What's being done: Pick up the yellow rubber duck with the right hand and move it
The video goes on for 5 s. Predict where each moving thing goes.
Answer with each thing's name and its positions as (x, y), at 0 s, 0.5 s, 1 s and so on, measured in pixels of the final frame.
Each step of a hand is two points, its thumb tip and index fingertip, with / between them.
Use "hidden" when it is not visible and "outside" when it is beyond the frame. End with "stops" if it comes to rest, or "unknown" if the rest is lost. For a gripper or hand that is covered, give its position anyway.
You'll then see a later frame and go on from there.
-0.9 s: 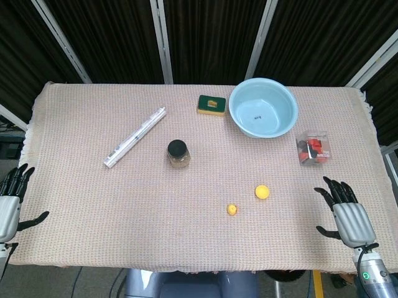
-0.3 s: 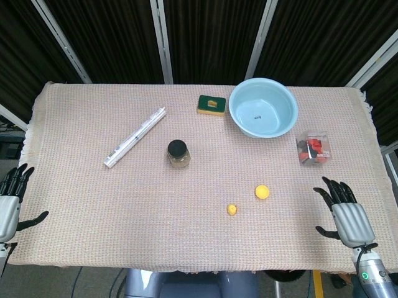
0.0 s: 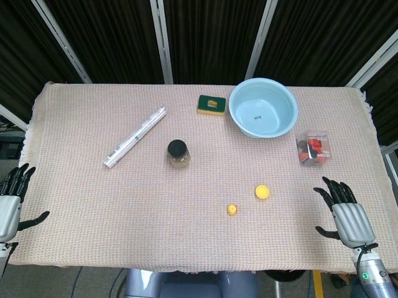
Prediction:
right robot hand: (316, 227)/(313, 189) (317, 227)/(315, 188) (307, 219)/(303, 193) (268, 208)/(265, 190) (249, 207)/(246, 191) (237, 222)/(233, 206) (226, 220)/(222, 205) (227, 216)/(223, 201) (229, 214)/(225, 200) (230, 214)/(227, 204) (233, 214)/(228, 200)

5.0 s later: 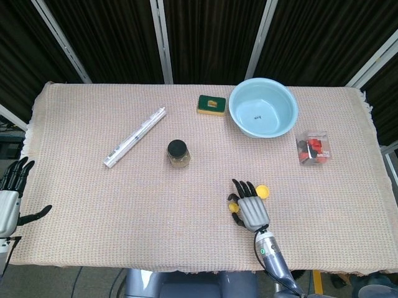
yellow rubber duck: (234, 207) (234, 207) (233, 206) (239, 194) (250, 190) (257, 192) (254, 193) (254, 193) (261, 192) stops
right robot hand: (233, 214)/(228, 200) (238, 213)/(233, 199) (237, 211)/(233, 201) (242, 200)/(239, 189) (253, 196)/(250, 185) (261, 197)/(257, 187) (258, 199)/(255, 188) (259, 199)/(256, 188) (264, 198)/(261, 188) stops

